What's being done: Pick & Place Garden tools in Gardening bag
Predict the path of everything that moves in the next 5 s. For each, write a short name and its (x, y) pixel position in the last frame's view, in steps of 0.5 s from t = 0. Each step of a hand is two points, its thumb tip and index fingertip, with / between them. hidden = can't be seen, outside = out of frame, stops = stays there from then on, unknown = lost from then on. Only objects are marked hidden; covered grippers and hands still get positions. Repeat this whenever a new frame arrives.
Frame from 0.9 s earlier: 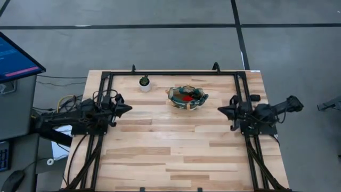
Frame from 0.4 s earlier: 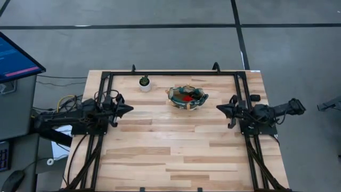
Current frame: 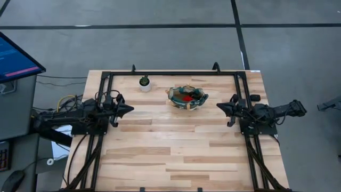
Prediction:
human hand: outside outside outside outside outside outside (14, 186)/(23, 189) (14, 185)/(24, 187) (14, 182)/(25, 185) stops

